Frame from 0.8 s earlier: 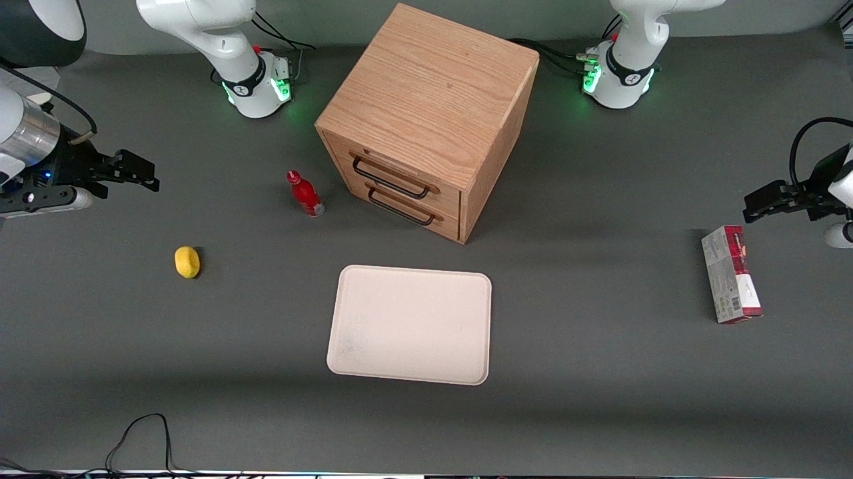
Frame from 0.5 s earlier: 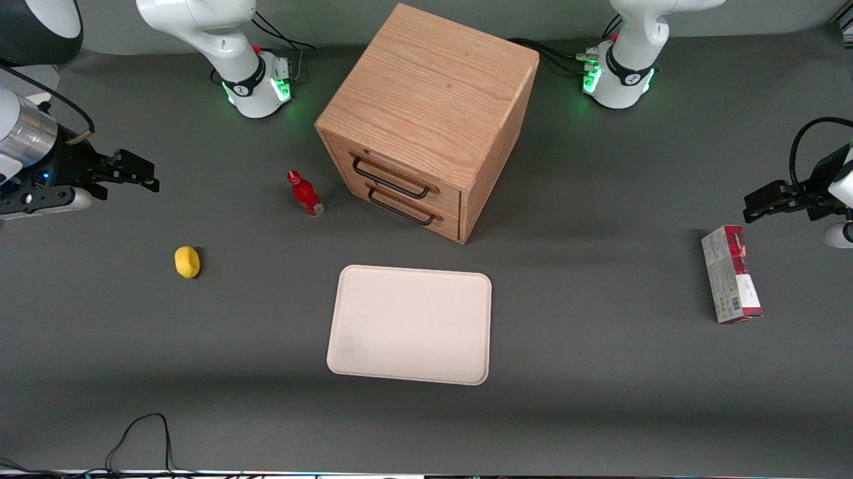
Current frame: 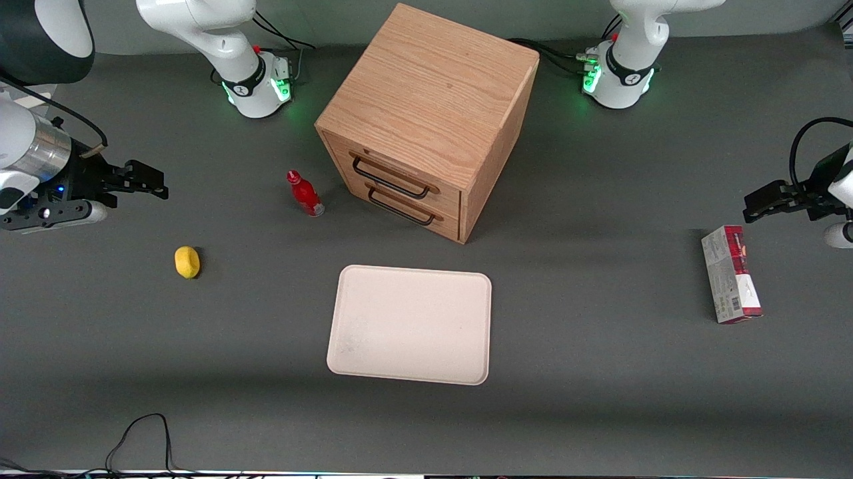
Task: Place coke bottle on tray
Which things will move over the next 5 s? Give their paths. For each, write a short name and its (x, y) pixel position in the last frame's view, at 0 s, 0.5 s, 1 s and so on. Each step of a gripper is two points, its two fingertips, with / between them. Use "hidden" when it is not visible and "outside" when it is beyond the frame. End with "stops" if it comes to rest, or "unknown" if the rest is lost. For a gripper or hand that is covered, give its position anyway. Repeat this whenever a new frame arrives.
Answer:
gripper: (118, 202)/(165, 194) (118, 204)/(165, 196) (120, 208)/(167, 201) (216, 216)/(265, 214) (238, 200)/(285, 198) (257, 190)/(298, 187) (271, 191)/(309, 189) (273, 184)/(309, 182) (278, 180)/(313, 178) (281, 179)/(316, 177) (293, 180)/(305, 180)

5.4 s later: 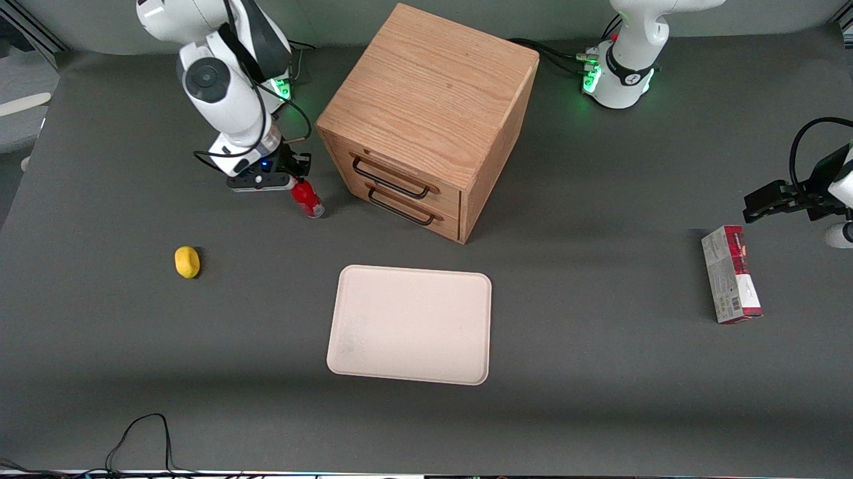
red coke bottle: (305, 196) (280, 211) (257, 227) (296, 279) (327, 321) (342, 341) stops
gripper: (288, 180)/(301, 180) (231, 174)/(247, 174) (229, 209)/(246, 211) (256, 247)/(272, 249) (314, 315)/(326, 320) (325, 327)/(338, 332) (329, 330)/(342, 335) (323, 328)/(346, 338) (314, 326)/(351, 342) (270, 292)/(315, 299) (177, 227)/(223, 225)

